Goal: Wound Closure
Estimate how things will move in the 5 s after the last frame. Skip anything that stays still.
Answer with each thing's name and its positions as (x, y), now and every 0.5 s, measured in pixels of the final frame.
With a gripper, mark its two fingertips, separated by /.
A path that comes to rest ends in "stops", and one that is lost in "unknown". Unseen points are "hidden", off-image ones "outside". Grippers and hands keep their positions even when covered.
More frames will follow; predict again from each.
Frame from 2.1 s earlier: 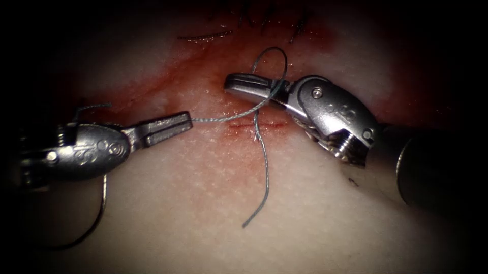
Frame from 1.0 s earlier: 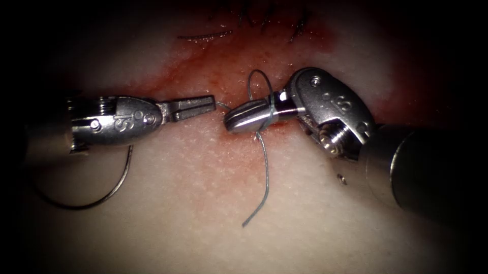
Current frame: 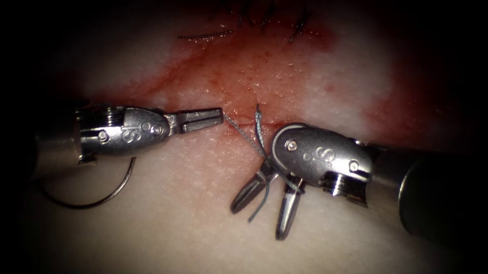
curved suture needle: (90, 191) (79, 203) hidden hidden hidden hidden hidden hidden hidden hidden hidden
long braided suture thread: (259, 155) (255, 150) (252, 151) (253, 160) (252, 162) (250, 162) (248, 164) (247, 165) (249, 163) (250, 161) (254, 158)
short suture piece: (264, 187) (255, 181) (255, 148) (269, 103) (272, 77) (269, 73) (266, 75) (264, 77) (270, 72) (270, 70) (265, 63)
left gripper: (221, 112)/(222, 120) (215, 132)/(216, 140) (210, 200)/(211, 209) outside outside outside outside outside outside outside outside
right gripper: (234, 210)/(281, 237) (246, 216)/(254, 221) (245, 166)/(252, 170) (248, 110)/(254, 117) (248, 71)/(252, 78) (245, 60)/(249, 68) (243, 62)/(247, 70) (241, 64)/(244, 71) (248, 58)/(252, 65) (247, 54)/(251, 62) (257, 33)/(256, 51)

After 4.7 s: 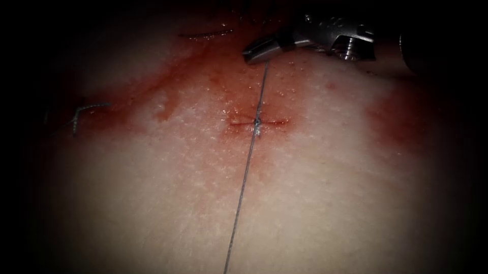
curved suture needle: hidden hidden hidden (69, 158) (83, 143) (103, 146) (115, 161) (123, 161) (118, 152) (105, 140) (91, 128)
long braided suture thread: (249, 161) (257, 155) (257, 141) (262, 121) (264, 107) (267, 107) (273, 83) (276, 79) (272, 81) (265, 82) (259, 83)
short suture piece: (267, 69) (263, 59) (266, 56) (266, 56) (266, 56) (266, 56) (266, 56) (266, 56) (265, 59) (263, 64) (261, 69)
left gripper: outside outside (198, 197)/(199, 211) (208, 110)/(209, 122) (222, 63)/(223, 73) (235, 72)/(236, 81) (249, 92)/(250, 101) (261, 92)/(262, 101) (253, 82)/(254, 91) (233, 68)/(234, 77) (212, 55)/(213, 63)
right gripper: (244, 54)/(248, 62) (265, 18)/(261, 43) (323, 27)/(332, 81) (270, 75)/(273, 115) (232, 102)/(232, 119) (225, 83)/(223, 93) (241, 33)/(237, 42) (260, 37)/(247, 49) (262, 48)/(247, 61) (254, 54)/(243, 64) (246, 59)/(239, 67)

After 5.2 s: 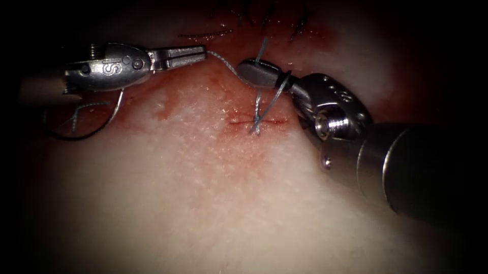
curved suture needle: (85, 123) (105, 44) (110, 20) (109, 22) (100, 37) (88, 47) (82, 50) (83, 55) stops
long braided suture thread: (256, 84) (257, 81) (252, 88) (252, 90) (256, 105) (257, 114) (256, 114) (255, 113) (257, 114) (258, 114) (317, 78)
short suture piece: (260, 71) (272, 109) (266, 146) (267, 154) (270, 169) (273, 176) (273, 175) (273, 175) (277, 175) stops
right gripper: (242, 62)/(237, 68) (259, 109)/(255, 116) (256, 147)/(253, 155) (258, 158)/(255, 166) (286, 145)/(274, 181) (281, 100)/(264, 145) (251, 79)/(234, 116) (228, 74)/(211, 108) (218, 73)/(201, 108) (213, 74)/(196, 109) (218, 70)/(203, 99)

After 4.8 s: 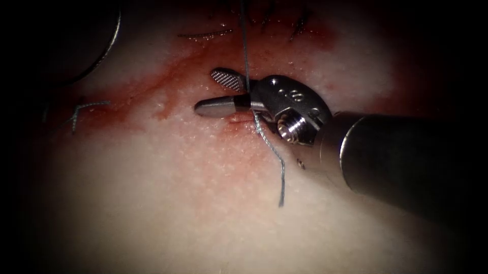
curved suture needle: (85, 56) (81, 56) (131, 65) (155, 76) stops
long braided suture thread: (258, 114) (404, 24) (358, 27) (305, 24) (300, 24) stops
short suture piece: (281, 174) (281, 174) (281, 174) (281, 174) (281, 174) (281, 174) (281, 176) (284, 172) (283, 167) (272, 163) (253, 161)
left gripper: outside outside outside (255, 6)/(265, 38) (207, 2)/(230, 24) (240, 102)/(258, 151) (270, 161)/(280, 212) (286, 177)/(291, 207) (287, 172)/(289, 181) (273, 162)/(275, 173) (260, 163)/(262, 174)
right gripper: (212, 72)/(195, 107) (226, 66)/(216, 88) (350, 91)/(337, 130) (319, 167)/(318, 177) (325, 142)/(319, 191) (339, 137)/(333, 187) (345, 133)/(340, 184) (344, 134)/(339, 183) (329, 129)/(323, 181) (269, 122)/(263, 176) (224, 116)/(224, 167)

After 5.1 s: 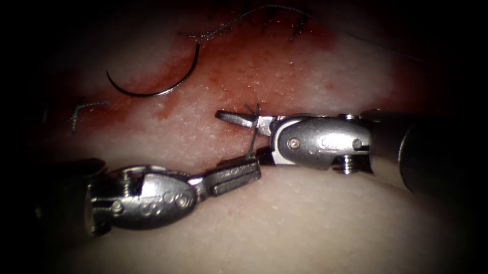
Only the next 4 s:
short suture piece: (249, 161) (220, 161) (191, 162) (138, 150) (106, 138) (105, 136) (102, 134) (102, 134) hidden
bent suture scrap: (86, 112) (86, 112) (86, 112) (86, 112) (93, 121) (93, 124) hidden hidden hidden
left gripper: (257, 164)/(259, 175) (226, 167)/(229, 178) (196, 171)/(199, 181) (138, 159)/(141, 168) (103, 149)/(106, 161) (78, 163)/(85, 187) (95, 109)/(109, 164) (149, 54)/(162, 122) (175, 65)/(181, 116)
right gripper: (217, 114)/(218, 165) (232, 114)/(231, 168) (248, 114)/(244, 170) (306, 113)/(300, 170) (361, 111)/(353, 167) (366, 109)/(358, 164) (349, 91)/(347, 148) (337, 73)/(340, 131) (344, 71)/(347, 129)

